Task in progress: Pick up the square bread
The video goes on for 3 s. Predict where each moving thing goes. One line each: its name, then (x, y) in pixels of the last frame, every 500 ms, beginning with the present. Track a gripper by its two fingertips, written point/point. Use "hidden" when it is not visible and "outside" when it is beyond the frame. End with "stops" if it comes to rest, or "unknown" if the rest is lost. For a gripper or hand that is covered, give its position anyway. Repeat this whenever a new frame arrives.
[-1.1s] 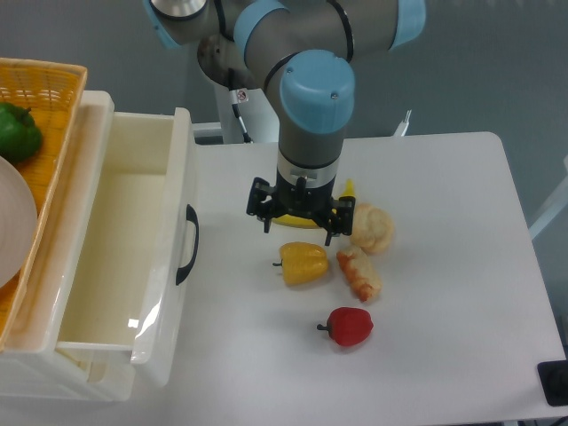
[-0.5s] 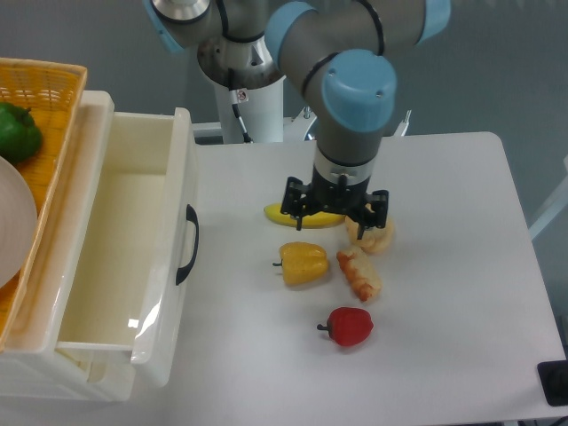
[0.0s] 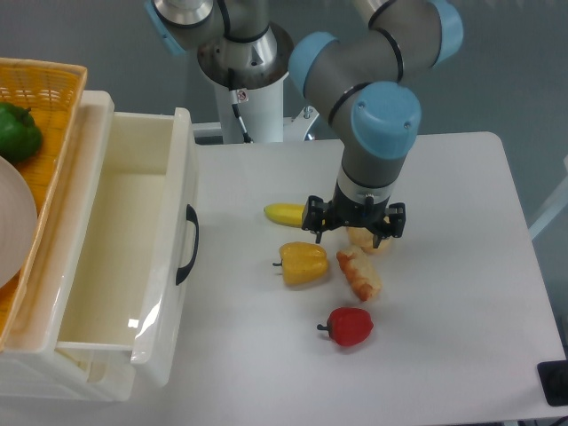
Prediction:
oblong toasted bread piece: (359, 273) (359, 273) (359, 273) (359, 273) (359, 273) (361, 273) (374, 266)
gripper: (372, 244)/(320, 238) (387, 247)/(338, 248) (395, 255)/(349, 259) (394, 267)/(350, 272) (386, 275)/(358, 278) (376, 277)/(361, 278) (387, 269)/(372, 269)

